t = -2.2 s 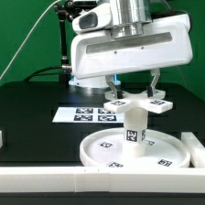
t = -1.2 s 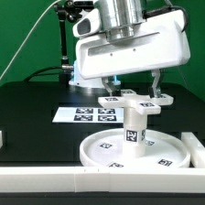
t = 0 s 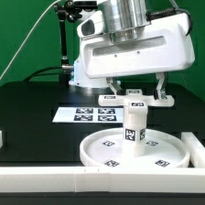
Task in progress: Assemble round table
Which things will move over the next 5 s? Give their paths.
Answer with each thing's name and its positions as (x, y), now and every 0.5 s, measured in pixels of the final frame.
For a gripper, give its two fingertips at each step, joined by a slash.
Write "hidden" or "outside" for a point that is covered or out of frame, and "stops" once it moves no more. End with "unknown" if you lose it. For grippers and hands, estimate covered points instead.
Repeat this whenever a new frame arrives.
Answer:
gripper: (124, 100)/(156, 99) (124, 105)/(156, 105) (126, 106)/(149, 105) (127, 107)/(146, 106) (133, 106)/(141, 107) (137, 105)/(134, 108) (140, 104)/(129, 107) (142, 92)/(129, 94) (145, 83)/(133, 83) (139, 80)/(156, 77) (131, 83)/(165, 77)

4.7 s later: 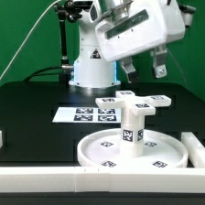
gripper: (136, 81)/(158, 77) (132, 83)/(169, 76) (131, 86)/(164, 78) (128, 90)/(145, 83) (132, 97)/(147, 89) (126, 104)/(142, 95) (126, 105)/(142, 96) (128, 103)/(140, 97) (124, 103)/(141, 98) (123, 101)/(147, 99) (123, 101)/(148, 100)

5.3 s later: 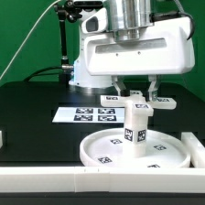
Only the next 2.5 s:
gripper: (128, 100)/(148, 100) (131, 99)/(146, 101) (135, 98)/(142, 101) (141, 97)/(137, 102) (145, 93)/(138, 99) (148, 83)/(142, 88)

